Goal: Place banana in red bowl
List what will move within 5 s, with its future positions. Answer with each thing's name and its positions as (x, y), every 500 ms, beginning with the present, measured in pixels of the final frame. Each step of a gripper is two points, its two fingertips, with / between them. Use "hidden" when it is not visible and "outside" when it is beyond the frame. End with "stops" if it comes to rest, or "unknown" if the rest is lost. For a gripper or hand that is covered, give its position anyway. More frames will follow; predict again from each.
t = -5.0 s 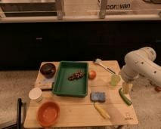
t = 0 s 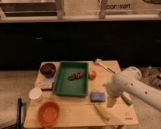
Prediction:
robot's right gripper: (108, 104)/(103, 85) (107, 106)/(103, 87) (106, 109)/(102, 90) (104, 112)/(100, 92) (103, 113)/(99, 94) (103, 114)/(99, 95) (102, 115)/(99, 96) stops

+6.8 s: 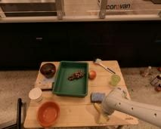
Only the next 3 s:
yellow banana: (102, 112) (101, 112) (100, 110) (99, 109) (98, 107) (97, 106) (96, 104)
robot's right gripper: (100, 121)/(102, 102) (100, 117)/(102, 104) (101, 111)/(101, 109) (102, 110)/(102, 109) (103, 108)/(103, 107) (101, 106)/(101, 104) (99, 103)/(99, 102)

